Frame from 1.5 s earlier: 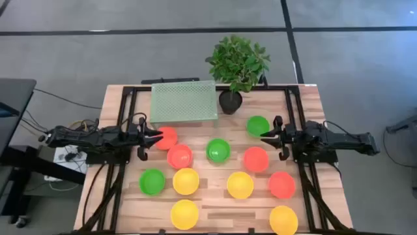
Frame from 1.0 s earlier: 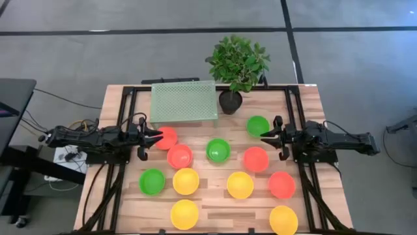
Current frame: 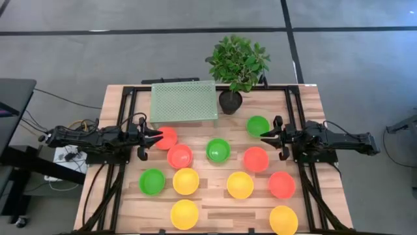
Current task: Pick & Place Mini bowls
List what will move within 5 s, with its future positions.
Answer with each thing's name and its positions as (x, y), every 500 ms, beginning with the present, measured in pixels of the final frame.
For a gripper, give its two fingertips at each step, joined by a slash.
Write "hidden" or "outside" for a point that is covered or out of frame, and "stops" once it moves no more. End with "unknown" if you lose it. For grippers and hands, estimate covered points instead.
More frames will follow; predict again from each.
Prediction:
robot's left gripper: (163, 133)/(163, 137) (163, 133)/(163, 137) (163, 133)/(163, 137) (163, 133)/(163, 137) (163, 133)/(163, 137) (163, 133)/(163, 137) (163, 133)/(163, 137) (163, 133)/(163, 137) (162, 131)/(162, 135) (159, 132)/(158, 136) (179, 137)/(178, 142)

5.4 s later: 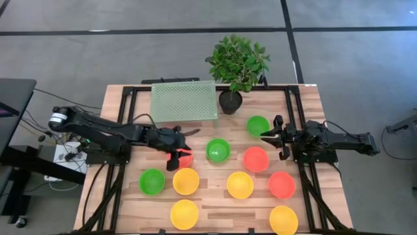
red mini bowl: hidden (166, 138) (165, 138) (165, 139) (168, 139) (171, 140) (177, 134) (179, 107) (180, 98) stops
robot's left gripper: (191, 151)/(191, 155) (172, 149)/(173, 152) (163, 145)/(164, 148) (163, 146)/(164, 149) (162, 147)/(163, 150) (166, 151)/(166, 151) (178, 148)/(178, 148) (181, 116)/(181, 116) (182, 110)/(182, 110) (182, 108)/(183, 111) (182, 108)/(183, 113)
robot's right gripper: (261, 138)/(260, 135) (262, 137)/(261, 134) (262, 137)/(261, 134) (262, 137)/(261, 134) (262, 137)/(261, 134) (262, 137)/(261, 134) (262, 137)/(261, 134) (263, 136)/(262, 132) (266, 132)/(266, 129) (245, 134)/(244, 130) (228, 137)/(228, 134)

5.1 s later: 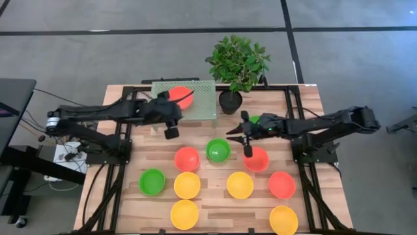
green mini bowl: (152, 181) (152, 181) (152, 181) (152, 181) (151, 169) (149, 141) (148, 113) (152, 101) (156, 97) stops
robot's left gripper: (182, 112)/(183, 117) (172, 161)/(172, 167) (155, 166)/(156, 173) (148, 164)/(149, 171) (154, 165)/(154, 165) (153, 136)/(153, 136) (137, 105)/(137, 105) (141, 97)/(141, 97) (146, 94)/(146, 94) (145, 93)/(148, 94) (148, 94)/(151, 96)

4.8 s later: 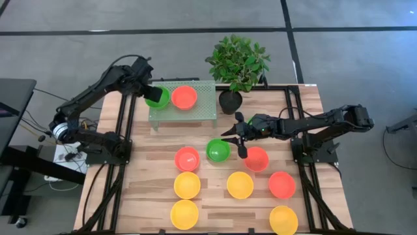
yellow mini bowl: (240, 185) (240, 185) (240, 185) (240, 185) (240, 185) (240, 185) (238, 182) (221, 148) (210, 119) (208, 109) (208, 113)
robot's left gripper: (146, 93)/(150, 95) (159, 101)/(161, 104) (181, 142)/(181, 146) stops
robot's right gripper: (221, 139)/(221, 136) (221, 143)/(220, 139) (222, 156)/(222, 152) (217, 172)/(216, 168) (236, 173)/(236, 169) (239, 177)/(239, 170) (240, 172)/(240, 171) (223, 136)/(223, 135) (217, 99)/(217, 99) (214, 106)/(215, 106) (215, 106)/(215, 106)

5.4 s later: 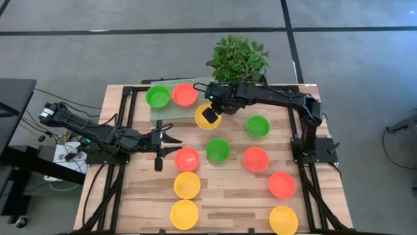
yellow mini bowl: (208, 116) (209, 115) (207, 115) (204, 118) (205, 122) (205, 126) (205, 129) (203, 131) (201, 135) stops
robot's left gripper: (183, 143)/(183, 147) (183, 143)/(183, 147) (187, 149)/(186, 154) (203, 132)/(203, 138) (201, 125)/(201, 129) (203, 135)/(203, 136) (203, 147)/(203, 147) (203, 146)/(203, 146) (200, 149)/(200, 149) stops
robot's right gripper: (214, 108)/(215, 107) (215, 105)/(215, 104) (214, 107)/(214, 107) (211, 108)/(212, 108) (212, 109)/(212, 109) (212, 117)/(213, 115) (221, 129)/(222, 125) (212, 158)/(211, 153) (211, 152)/(211, 147) (204, 152)/(203, 147) (202, 151)/(201, 147)

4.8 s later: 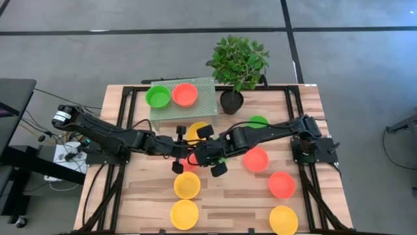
yellow mini bowl: (199, 135) (200, 138) (204, 134) (208, 120) hidden hidden hidden hidden hidden hidden (210, 93)
robot's left gripper: (199, 150)/(199, 150) (199, 153)/(199, 153) (199, 149)/(199, 150) (196, 135)/(197, 141) (179, 131)/(181, 135) (176, 130)/(178, 135) (176, 130)/(178, 135) (176, 130)/(178, 135) (177, 132)/(178, 137) (178, 133)/(179, 138) (180, 137)/(181, 142)
robot's right gripper: (202, 153)/(201, 149) (204, 150)/(203, 146) (205, 148)/(205, 147) (208, 135)/(208, 135) (208, 114)/(208, 114) (206, 106)/(206, 106) (205, 103)/(205, 103) (204, 104)/(205, 101) (204, 111)/(205, 107) (219, 142)/(218, 137) (232, 155)/(232, 151)

